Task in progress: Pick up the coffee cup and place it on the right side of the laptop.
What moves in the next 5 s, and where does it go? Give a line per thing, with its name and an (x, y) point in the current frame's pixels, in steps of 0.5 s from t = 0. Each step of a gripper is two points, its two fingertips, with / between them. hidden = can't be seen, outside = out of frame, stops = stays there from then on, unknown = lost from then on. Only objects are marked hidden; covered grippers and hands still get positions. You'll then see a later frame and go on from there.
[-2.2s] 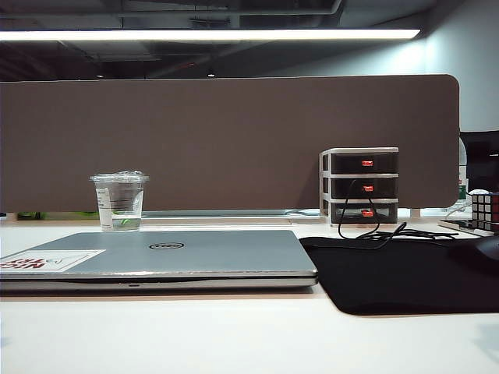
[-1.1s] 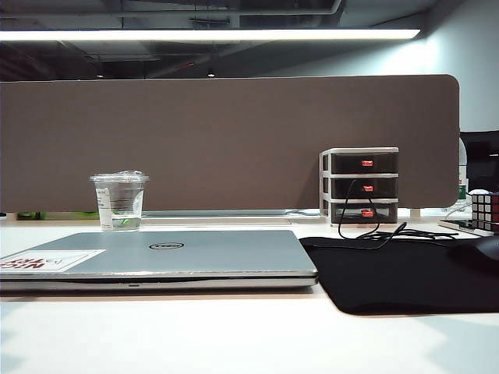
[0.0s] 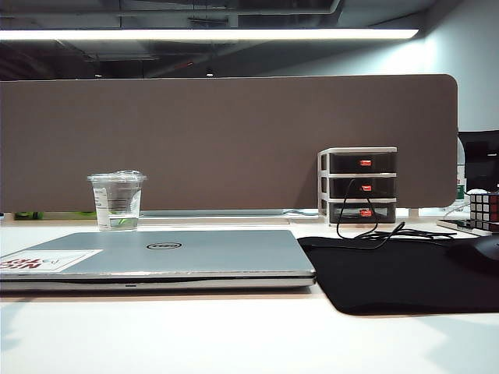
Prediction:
robot's left gripper: outside outside outside outside/(2, 159) (13, 157)/(48, 155) (42, 177)/(66, 173) (69, 203)/(87, 201) (90, 208)/(116, 209) (109, 197)/(135, 197) (120, 204)/(146, 204) (119, 204)/(146, 203)

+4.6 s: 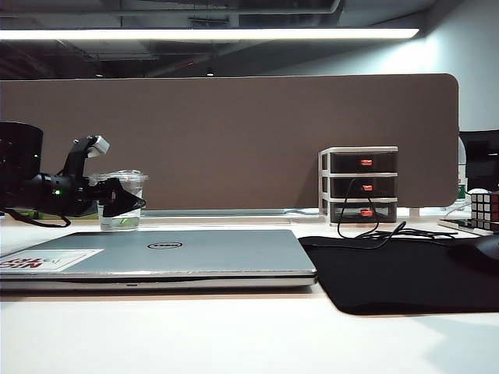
clear plastic lidded cup: (119, 201) (119, 201) (126, 199) (165, 189) (205, 179) (261, 172) (352, 183) (377, 210) stops
robot's left gripper: (120, 204)/(146, 204) (119, 202)/(146, 202) (126, 196)/(146, 197) (136, 187)/(153, 187) (202, 171)/(217, 170) (271, 162)/(286, 160) (365, 171)/(386, 165) (388, 198)/(412, 199) (385, 208)/(416, 211) (353, 205)/(366, 204) (282, 194)/(279, 190)

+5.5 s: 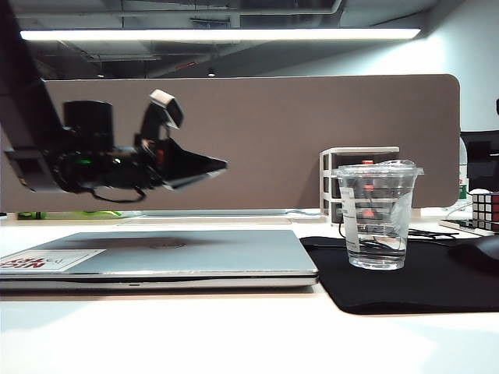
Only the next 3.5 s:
robot's left gripper: (224, 166)/(223, 165) (143, 123)/(143, 122) (64, 95)/(65, 94) outside outside outside outside outside
robot's right gripper: (497, 110)/(497, 110) (497, 110)/(497, 110) outside outside outside stops

